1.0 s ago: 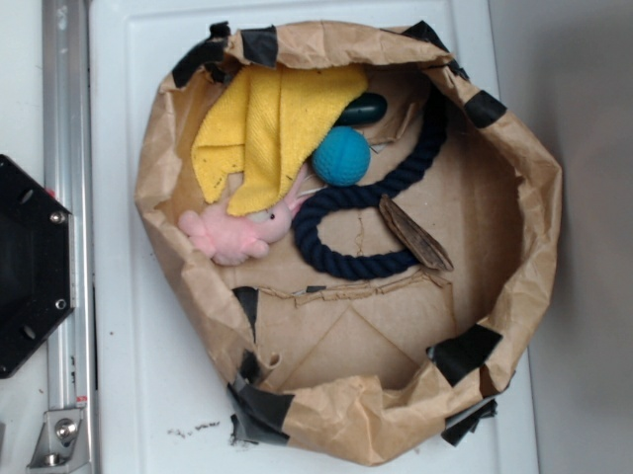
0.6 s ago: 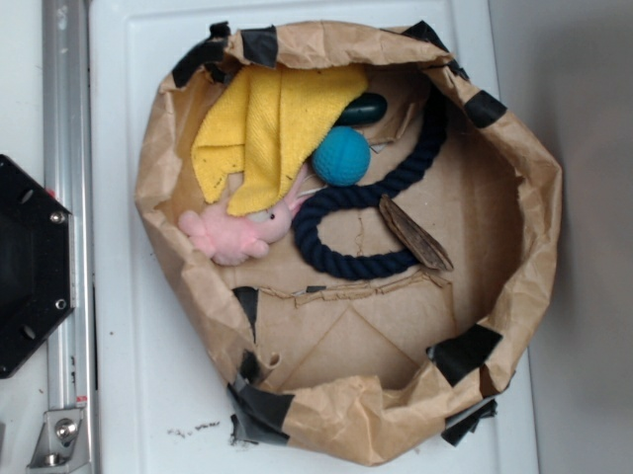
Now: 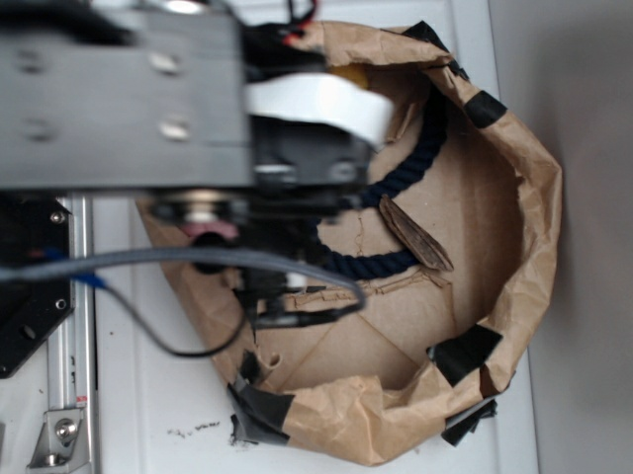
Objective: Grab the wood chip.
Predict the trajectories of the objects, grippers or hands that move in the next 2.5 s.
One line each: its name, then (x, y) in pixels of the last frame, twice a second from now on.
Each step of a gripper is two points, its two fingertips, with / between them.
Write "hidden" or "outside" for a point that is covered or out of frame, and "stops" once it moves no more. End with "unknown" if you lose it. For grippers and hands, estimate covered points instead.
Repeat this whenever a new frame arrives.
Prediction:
brown wood chip: (415, 234) (415, 234) hidden hidden hidden (354, 172)
dark blue rope: (371, 198) (371, 198) (371, 198) (368, 198) (356, 198) (352, 198)
black robot gripper: (262, 128)/(262, 227) (341, 144)/(339, 236) (387, 175)/(376, 254) (420, 200)/(400, 257) (381, 211)/(374, 235) (368, 156)/(360, 190)

